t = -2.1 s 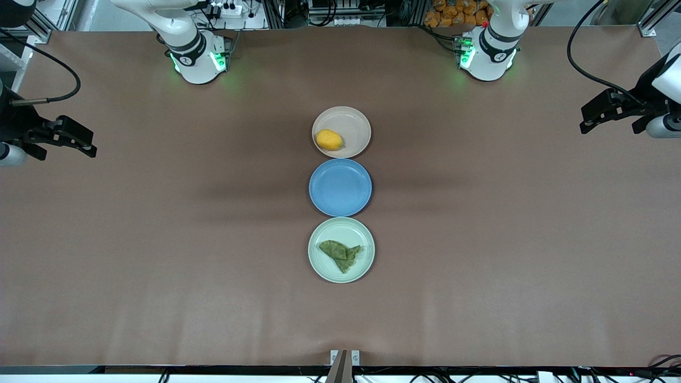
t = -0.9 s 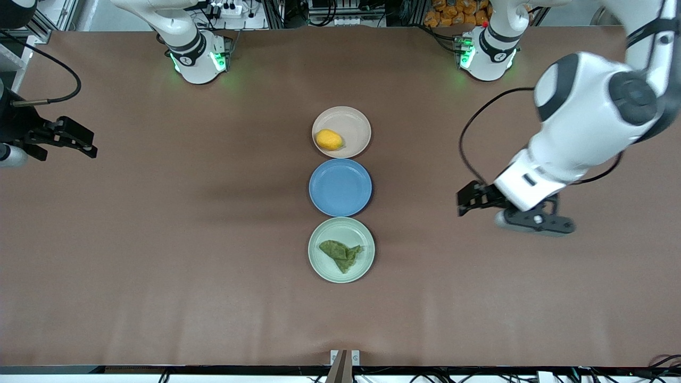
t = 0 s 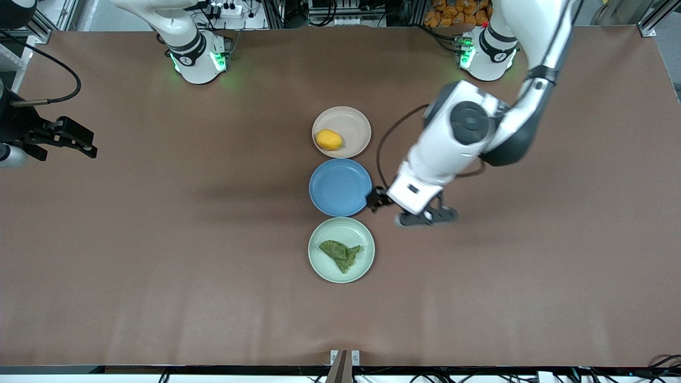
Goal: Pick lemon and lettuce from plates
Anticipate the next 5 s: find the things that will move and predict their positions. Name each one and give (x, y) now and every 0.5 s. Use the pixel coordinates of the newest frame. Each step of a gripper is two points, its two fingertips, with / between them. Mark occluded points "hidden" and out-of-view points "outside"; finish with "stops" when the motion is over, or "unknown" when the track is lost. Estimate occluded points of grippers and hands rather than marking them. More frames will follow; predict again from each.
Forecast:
robot's left gripper: (375, 211)/(408, 209) (359, 177)/(390, 165) (342, 153)/(367, 134) (328, 138)/(346, 116) (318, 136)/(333, 115) (322, 141)/(336, 120) (323, 145)/(337, 123) (320, 148)/(334, 127) stops
robot's right gripper: (49, 156)/(94, 154) (48, 156)/(94, 154) (48, 156)/(94, 154) (54, 157)/(99, 153) (87, 163)/(131, 159) (149, 175)/(190, 177) (202, 194)/(239, 197) (233, 200)/(268, 204) (275, 206)/(308, 211) (299, 220)/(328, 227) (305, 229)/(333, 236)

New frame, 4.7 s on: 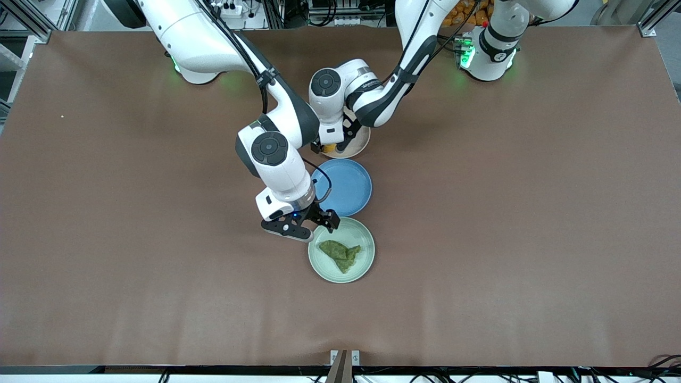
yellow lemon: (330, 139) (336, 134) (343, 128) (379, 141) (440, 169) (496, 204) hidden hidden (541, 249) (529, 252) (516, 254)
green lettuce leaf: (340, 254) (340, 254) (340, 254) (340, 254) (340, 254) (340, 254) (340, 254) (341, 253) (340, 251) (318, 246) (290, 241)
robot's left gripper: (320, 149)/(334, 130) (320, 149)/(334, 130) (329, 135)/(347, 116) (364, 122)/(389, 104) (437, 150)/(468, 137) (485, 209)/(514, 201) (503, 224)/(534, 225) (514, 229)/(541, 245) (530, 238)/(550, 262) (515, 240)/(531, 265) (508, 243)/(524, 267)
robot's right gripper: (301, 222)/(330, 229) (306, 230)/(334, 237) (312, 235)/(339, 242) (318, 237)/(345, 243) (319, 238)/(346, 245) (320, 240)/(346, 246) (322, 242)/(345, 247) (328, 244)/(341, 247) (332, 243)/(336, 244) (329, 237)/(329, 237) (280, 233)/(281, 233)

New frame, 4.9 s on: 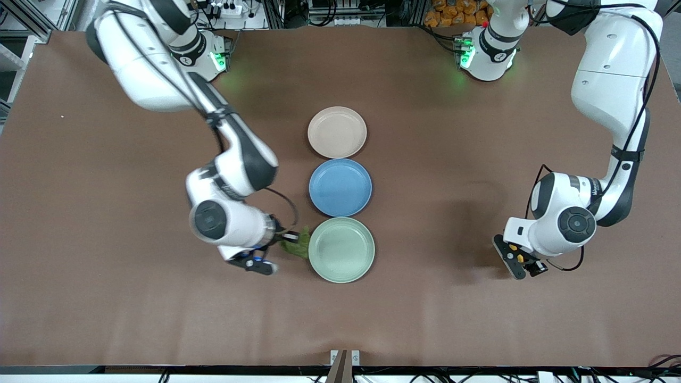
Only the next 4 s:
green lettuce leaf: (295, 243) (256, 234) (217, 226) (197, 225) (191, 227) stops
robot's left gripper: (508, 242)/(524, 267) (510, 249)/(531, 275) (521, 249)/(550, 273) (502, 233)/(538, 246) (517, 205)/(558, 211) (554, 146)/(601, 145) (576, 122)/(625, 118) stops
robot's right gripper: (288, 234)/(289, 234) (236, 230)/(236, 230) (198, 223)/(199, 223) (184, 215)/(188, 214) (172, 214)/(190, 211) (143, 213)/(174, 206) (93, 192)/(133, 184) (68, 175)/(113, 167) (75, 170)/(120, 163)

